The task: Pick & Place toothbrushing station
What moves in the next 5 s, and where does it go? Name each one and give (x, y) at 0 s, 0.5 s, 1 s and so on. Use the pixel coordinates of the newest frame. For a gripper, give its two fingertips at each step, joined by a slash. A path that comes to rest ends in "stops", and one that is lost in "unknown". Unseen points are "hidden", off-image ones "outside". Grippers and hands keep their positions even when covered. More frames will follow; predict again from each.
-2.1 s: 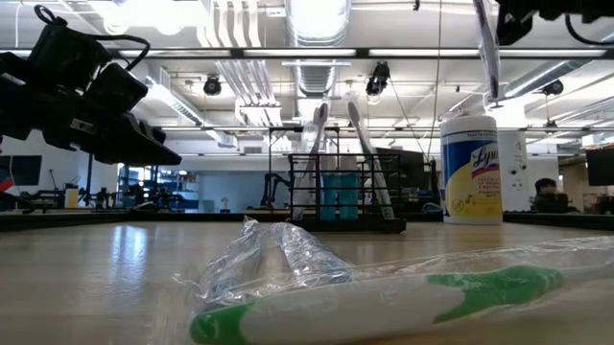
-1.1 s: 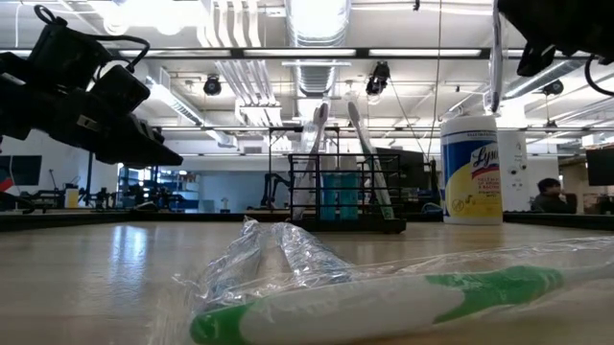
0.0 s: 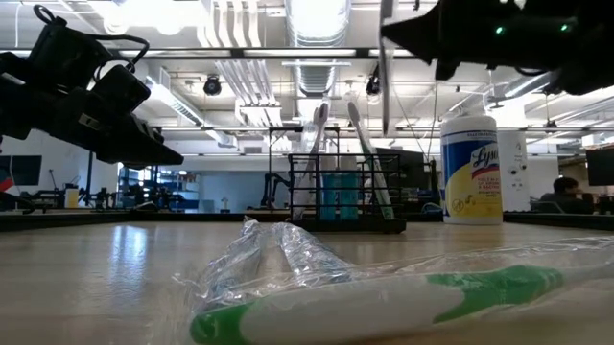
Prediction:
wrapped purple toothbrush: (385, 65) (380, 95) (376, 124) (371, 153) (375, 155) stops
wrapped blue toothbrush: (234, 263) (234, 263) (234, 263) (234, 263) (234, 263) (234, 263) (234, 263) (234, 263) (234, 263) (235, 263) (220, 260)
robot's left gripper: (183, 154)/(182, 154) (182, 156)/(182, 155) (182, 156)/(181, 156) (181, 158)/(181, 158) (181, 158)/(181, 157) (181, 158)/(181, 157) (180, 158)/(179, 157) (162, 111)/(162, 111) (212, 124)/(212, 123) (234, 220)/(257, 208) (235, 252)/(272, 250)
robot's right gripper: (381, 33)/(381, 33) (367, 79)/(367, 79) (361, 119)/(361, 119) (357, 126)/(357, 126) (359, 111)/(364, 115) (413, 61)/(415, 68) (440, 68)/(439, 68) (452, 50)/(451, 50) (478, 56)/(478, 56) (487, 65)/(487, 65) (486, 68)/(486, 68)

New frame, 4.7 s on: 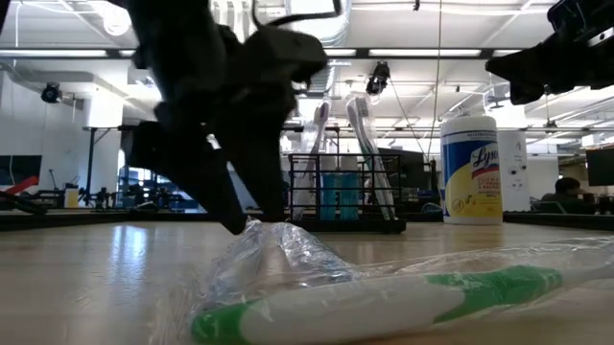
wrapped blue toothbrush: (236, 263) (209, 259) (182, 220) (252, 77) (287, 46) (307, 85) (313, 118) (314, 147) (313, 154) stops
robot's left gripper: (248, 230)/(286, 217) (226, 255)/(253, 258) (225, 230)/(226, 231) outside outside (312, 45)/(312, 45) (318, 82)/(318, 82) (325, 116)/(325, 116) (326, 122)/(327, 121) (315, 124)/(323, 116) (286, 67)/(290, 50)

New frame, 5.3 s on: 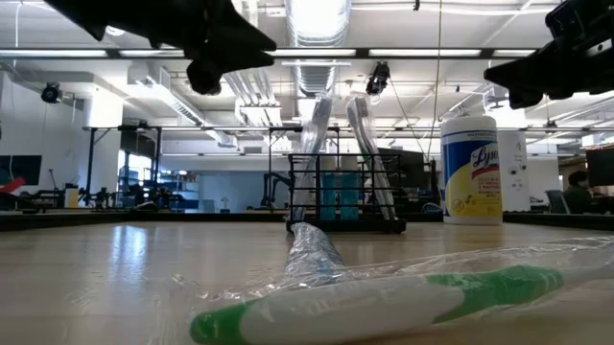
wrapped blue toothbrush: (313, 256) (313, 256) (313, 256) (313, 256) (297, 255) (256, 253) (216, 251) (208, 250) (203, 246) (203, 208) (257, 58)
robot's left gripper: (272, 55)/(274, 43) (290, 104)/(291, 103) (305, 177)/(322, 168) (309, 209)/(345, 195) (306, 238)/(340, 235) (303, 238)/(319, 242) (290, 190)/(310, 188) (260, 211)/(287, 218) (250, 251)/(278, 260) (286, 230)/(287, 231) (297, 27)/(299, 26)

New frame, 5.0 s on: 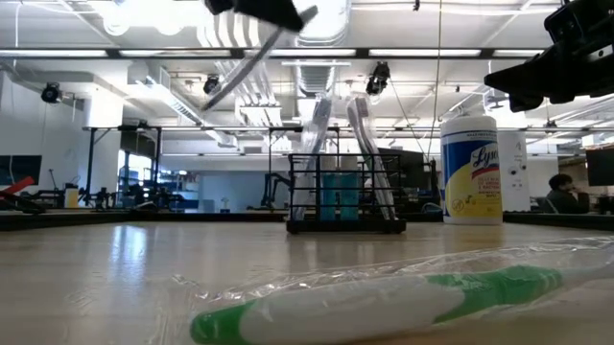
wrapped blue toothbrush: (257, 58) (266, 44) (301, 75) (309, 116) (309, 133) (309, 143) (308, 149) stops
robot's left gripper: (297, 27)/(299, 26) outside (309, 30)/(310, 28) (317, 81)/(318, 80) (315, 108)/(316, 107) (317, 122)/(318, 121) (317, 132)/(318, 131) (314, 132)/(322, 130) (306, 95)/(319, 90) (251, 29)/(253, 22) (207, 11)/(207, 11)

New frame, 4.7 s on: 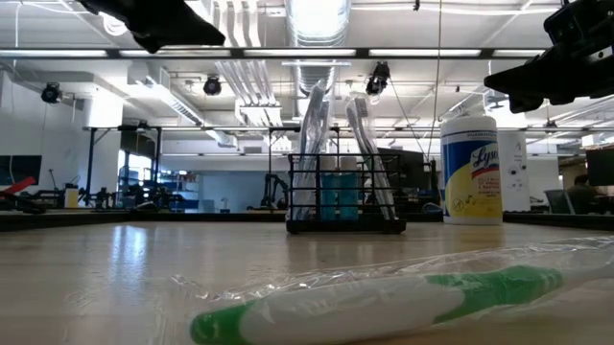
robot's left gripper: (223, 35)/(223, 35) (204, 33)/(204, 32) (186, 71)/(186, 71) (172, 51)/(172, 51) (172, 73)/(171, 73) (171, 89)/(171, 88) (171, 90)/(171, 88) (168, 113)/(167, 112) (168, 108)/(168, 106) stops
robot's right gripper: (485, 83)/(485, 83) (485, 83)/(485, 83) (485, 88)/(485, 88) (484, 80)/(484, 80) (484, 88)/(484, 88) (480, 92)/(480, 92) (489, 98)/(489, 98) (548, 30)/(547, 31) outside outside outside

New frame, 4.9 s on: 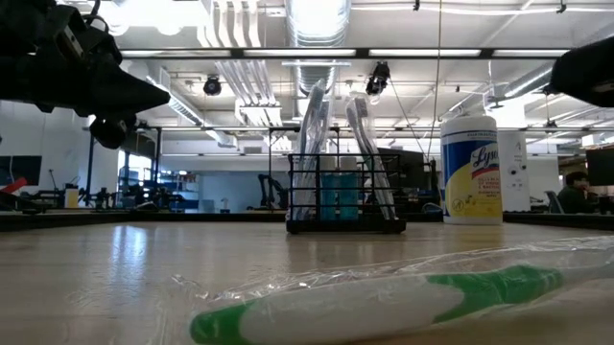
wrapped green toothbrush: (408, 300) (408, 300) (400, 296) (390, 291) stops
wrapped blue and white toothbrush: hidden hidden hidden (556, 115) (494, 85) (417, 48) (340, 10) (319, 8) (311, 14) (309, 36) (291, 40)
robot's left gripper: (167, 107)/(167, 105) (167, 108)/(166, 106) (167, 109)/(166, 107) (168, 104)/(167, 102) (185, 68)/(176, 42) outside (332, 1)/outside (362, 8)/outside (362, 5)/outside outside outside
robot's right gripper: outside outside outside outside (550, 46)/(547, 45) (449, 17)/(448, 16) outside outside outside outside outside

